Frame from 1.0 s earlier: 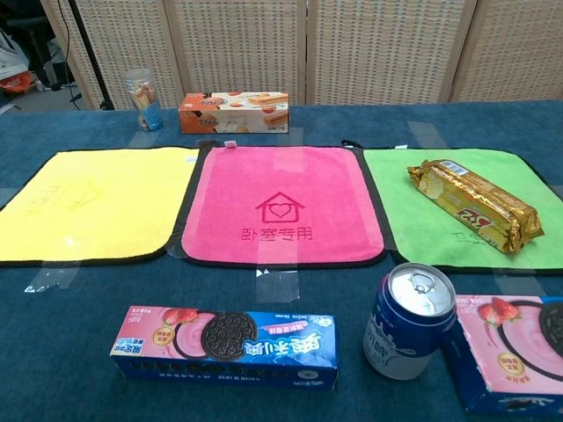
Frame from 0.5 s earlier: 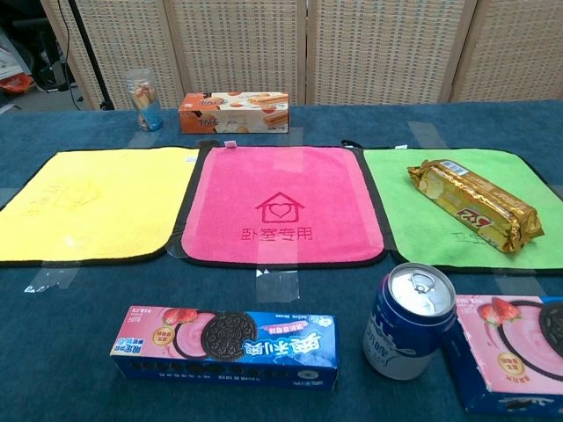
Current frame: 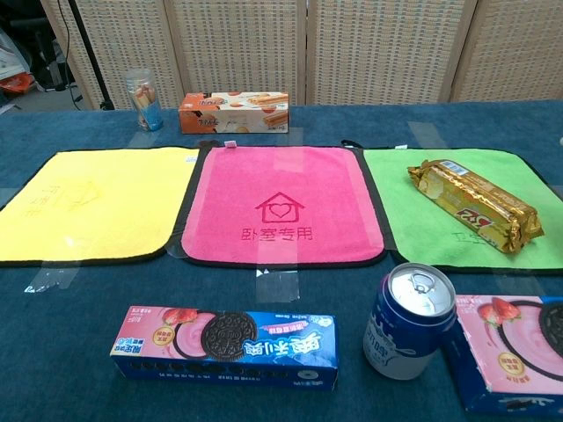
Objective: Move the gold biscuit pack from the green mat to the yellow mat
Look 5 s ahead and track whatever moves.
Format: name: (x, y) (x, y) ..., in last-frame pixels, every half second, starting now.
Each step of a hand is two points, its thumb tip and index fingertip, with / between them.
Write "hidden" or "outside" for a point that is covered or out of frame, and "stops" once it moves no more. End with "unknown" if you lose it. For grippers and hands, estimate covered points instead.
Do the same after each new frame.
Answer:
gold biscuit pack: (475, 205) (475, 205) (459, 206) (415, 206) (364, 199) (338, 201) (294, 199) (278, 194) (284, 192) stops
right robot hand: outside (561, 183)/(523, 161) (533, 199)/(484, 179) (470, 200)/(425, 183) (408, 190)/(372, 175) (377, 191)/(342, 177) (324, 186)/(293, 174) (301, 168)/(272, 159) (339, 118)/(300, 112) (377, 91)/(334, 73) outside

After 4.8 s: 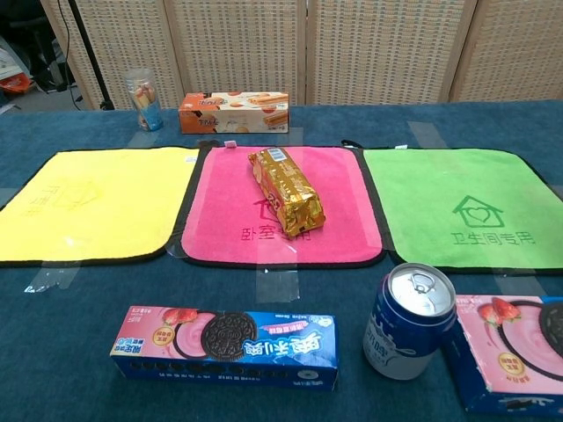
gold biscuit pack: (287, 191) (287, 191) (287, 191) (287, 191) (287, 191) (259, 190) (206, 189) (163, 188) (143, 188) (135, 187) (125, 186)
left robot hand: outside (73, 171)/(137, 89) (228, 144)/(279, 120) (308, 156)/(349, 156) (311, 175)/(342, 184) (263, 175)/(293, 191) (199, 171)/(229, 191) (146, 167)/(179, 191) (115, 155)/(150, 181) (122, 151)/(155, 177) (130, 167)/(159, 191)

